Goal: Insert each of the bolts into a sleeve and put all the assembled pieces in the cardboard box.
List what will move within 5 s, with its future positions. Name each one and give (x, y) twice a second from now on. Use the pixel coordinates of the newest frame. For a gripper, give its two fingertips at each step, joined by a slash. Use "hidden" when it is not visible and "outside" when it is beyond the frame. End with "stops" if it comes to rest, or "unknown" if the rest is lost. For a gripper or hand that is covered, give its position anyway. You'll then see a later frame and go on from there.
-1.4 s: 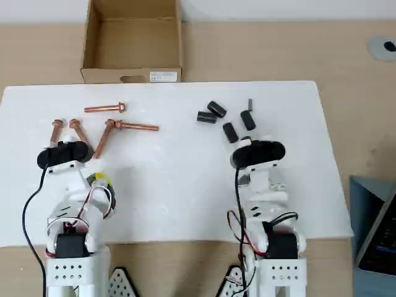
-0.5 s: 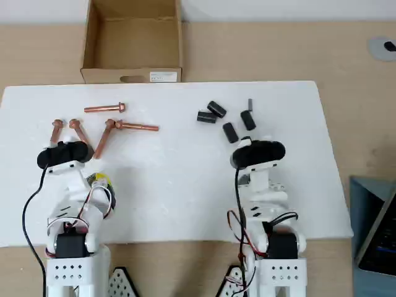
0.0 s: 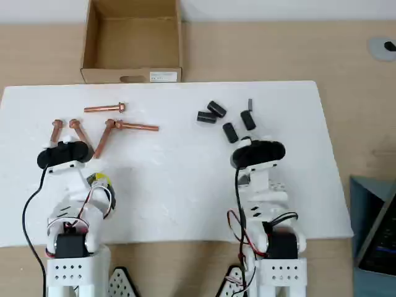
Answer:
black sleeve: (248, 120) (248, 120) (248, 120) (248, 120) (248, 120) hidden hidden (248, 120) (250, 115) (251, 109) (261, 99)
left gripper: (94, 174)/(98, 173) (93, 172)/(97, 171) (91, 170)/(96, 169) (89, 168)/(94, 168) (82, 157)/(88, 157) (67, 150)/(74, 149) (67, 150)/(74, 149) (67, 150)/(74, 150) (66, 153)/(74, 152) (64, 155)/(74, 155) (54, 156)/(68, 155)
right gripper: (248, 168)/(253, 167) (251, 167)/(256, 166) (254, 166)/(260, 165) (259, 151)/(264, 150) (257, 118)/(264, 117) (251, 113)/(260, 111) (247, 116)/(258, 112) (243, 119)/(257, 114) (244, 115)/(257, 110) (246, 109)/(258, 105) (256, 99)/(267, 95)

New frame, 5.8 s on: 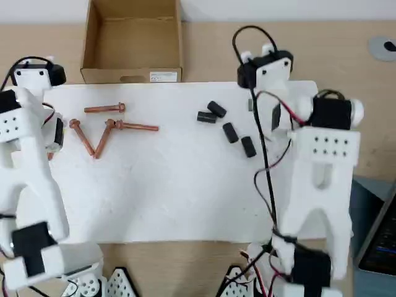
copper bolt: (54, 140) (54, 140) (54, 140) (55, 140) (61, 144) (70, 151) (79, 158) (83, 159) (99, 167) (138, 162) (157, 160)
left gripper: (39, 140)/(54, 141) (44, 133)/(59, 133) (49, 125)/(65, 126) (52, 125)/(66, 126) (57, 130)/(70, 130) (66, 138)/(78, 138) (74, 146)/(85, 146) (76, 151)/(90, 150) (83, 160)/(94, 153) (123, 154)/(133, 148) (141, 151)/(154, 145)
right gripper: (268, 122)/(280, 119) (267, 132)/(279, 128) (266, 142)/(278, 138) (266, 142)/(278, 138) (267, 145)/(278, 141) (268, 151)/(280, 147) (269, 156)/(281, 152) (265, 162)/(276, 159) (221, 178)/(231, 171) (186, 192)/(196, 183) (181, 194)/(190, 185)

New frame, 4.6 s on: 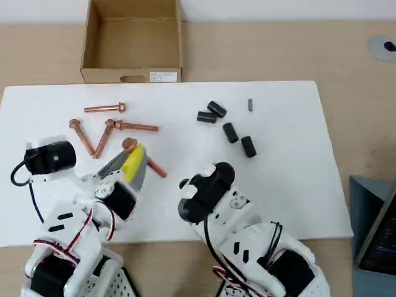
copper bolt: (145, 158) (160, 160) (169, 173) (177, 186) (189, 193) (199, 187) (217, 172) hidden hidden hidden hidden
left gripper: (129, 150)/(140, 144) (144, 151)/(158, 145) (153, 164)/(166, 161) (161, 176)/(174, 176) (163, 177)/(180, 183) (136, 165)/(151, 167) (103, 165)/(108, 165) (100, 183)/(105, 183) stops
right gripper: (184, 193)/(194, 184) (180, 194)/(189, 186) (180, 195)/(190, 186) (180, 195)/(190, 186) (183, 196)/(193, 187) (192, 190)/(202, 181) (212, 175)/(222, 167) (214, 138)/(224, 131) (178, 76)/(188, 70) (161, 64)/(170, 57) (154, 64)/(164, 56)

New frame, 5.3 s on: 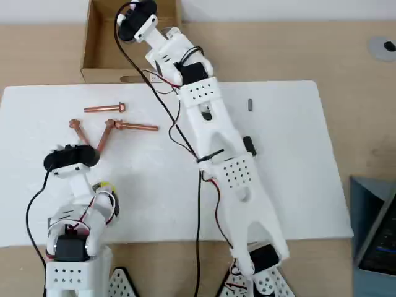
black sleeve: (207, 117) (207, 117) (207, 117) (207, 117) (207, 117) (207, 117) (205, 119) (200, 129) (195, 143) (192, 149) (192, 150)
right gripper: (153, 64)/(166, 55) (156, 64)/(170, 54) (168, 68)/(182, 58) (188, 80)/(203, 71) (206, 95)/(221, 86) (209, 108)/(223, 98) (209, 113)/(222, 103) (211, 114)/(221, 104) (213, 110)/(221, 102) (215, 100)/(224, 93) (234, 101)/(244, 95)

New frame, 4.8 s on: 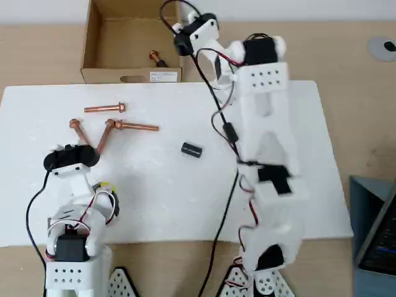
left gripper: (101, 183)/(106, 183) (101, 183)/(106, 183) (101, 183)/(106, 183) (97, 175)/(102, 175) (85, 159)/(93, 158) (72, 142)/(84, 140) (69, 130)/(84, 125) (68, 128)/(83, 122) (68, 128)/(80, 124) (70, 128)/(79, 126) (74, 120)/(84, 118)
right gripper: (220, 94)/(229, 87) (255, 112)/(267, 108) (298, 135)/(310, 136) (286, 154)/(299, 155) (285, 158)/(298, 159) (284, 161)/(297, 163) stops

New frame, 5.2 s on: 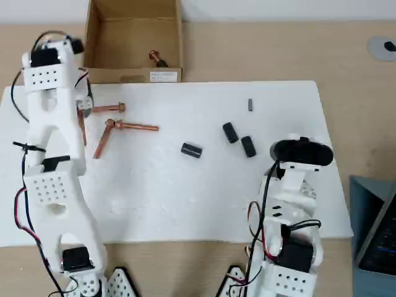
copper bolt: (82, 127) (87, 127) (98, 166) (111, 157) (124, 147) (141, 145) (151, 150) (155, 152) (158, 153) (159, 156) (160, 160)
black sleeve: hidden hidden hidden hidden (179, 172) (177, 172) (177, 172) (173, 176) stops
left gripper: (76, 116)/(85, 114) (82, 115)/(92, 114) (93, 153)/(104, 153) (102, 146)/(114, 143) (110, 138)/(124, 133) (123, 137)/(138, 130) (133, 141)/(147, 134) (138, 142)/(153, 136) (140, 143)/(155, 137) (141, 146)/(156, 140) (143, 151)/(158, 145)
right gripper: (286, 161)/(298, 163) (283, 161)/(295, 163) (266, 163)/(278, 162) (228, 169)/(240, 165) (191, 175)/(201, 168) (173, 177)/(183, 169) (173, 177)/(183, 169) (169, 181)/(179, 173) stops

